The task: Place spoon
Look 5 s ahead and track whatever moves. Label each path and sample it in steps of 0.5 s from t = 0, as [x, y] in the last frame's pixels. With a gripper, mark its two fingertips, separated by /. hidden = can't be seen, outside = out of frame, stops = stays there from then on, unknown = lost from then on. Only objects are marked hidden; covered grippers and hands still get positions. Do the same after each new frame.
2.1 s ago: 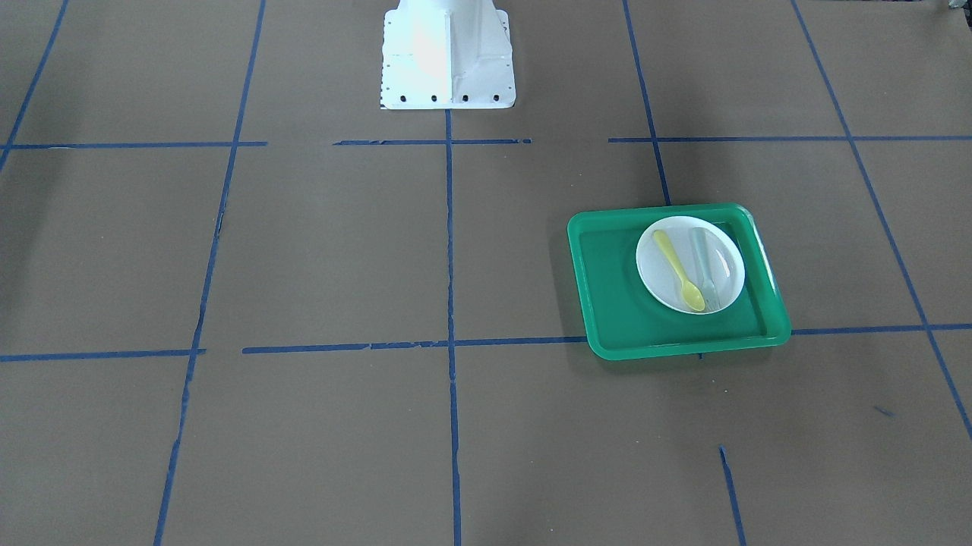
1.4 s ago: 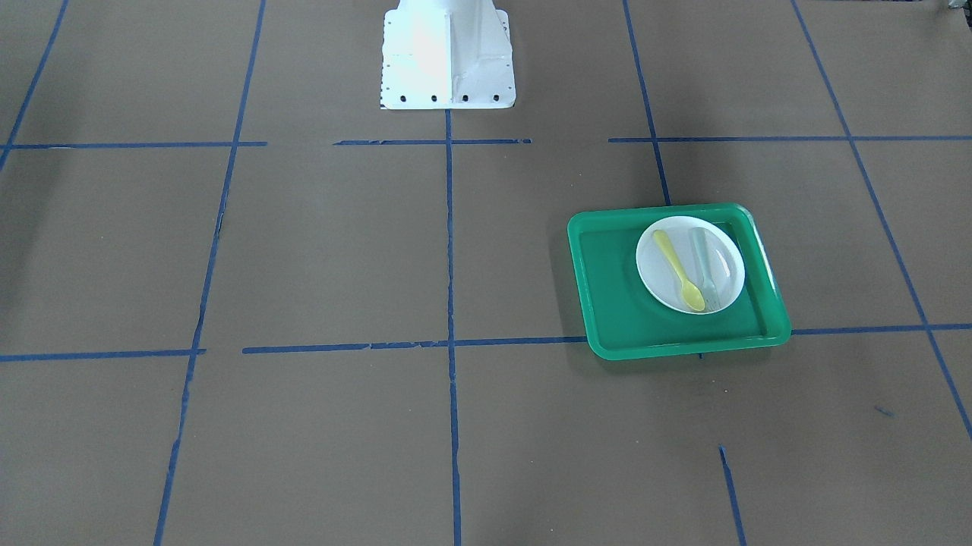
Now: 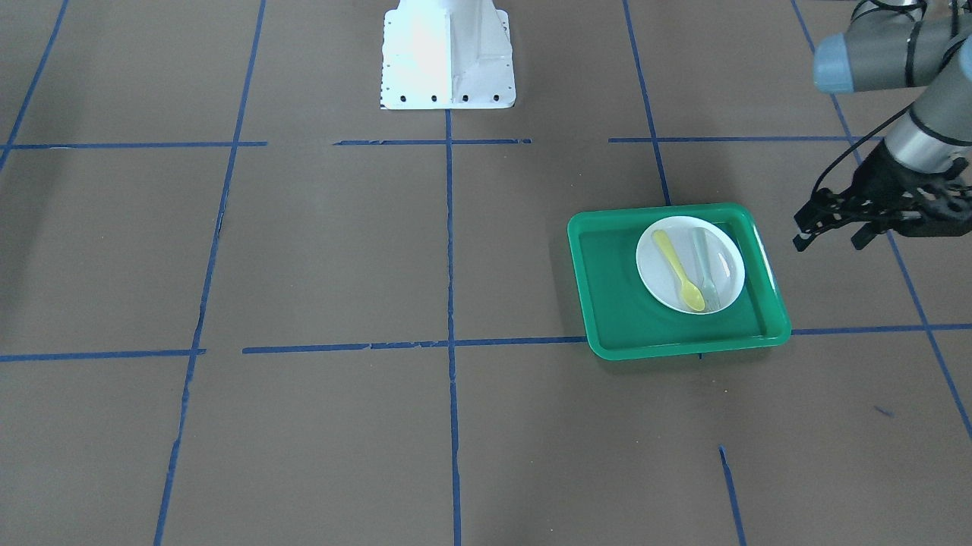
black robot gripper: [799, 247]/[857, 246] [722, 256]/[776, 254] [666, 264]/[714, 261] [665, 268]/[701, 265] [664, 272]/[691, 269] [666, 272]/[690, 269] [669, 273]/[689, 270] [671, 273]/[688, 270] stops

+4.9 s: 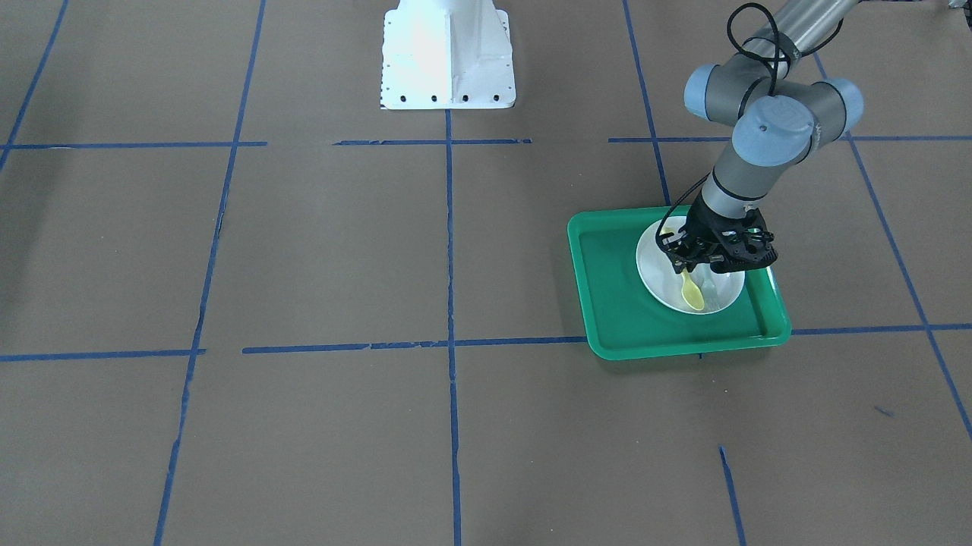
yellow plastic spoon: [683, 273] [682, 275] [649, 278] [615, 282] stops
black robot gripper: [677, 271]/[690, 270] [676, 275]/[688, 273] [642, 278]/[654, 277] [609, 282]/[620, 280] [610, 282]/[638, 278] [615, 282]/[661, 275] outside outside outside outside outside

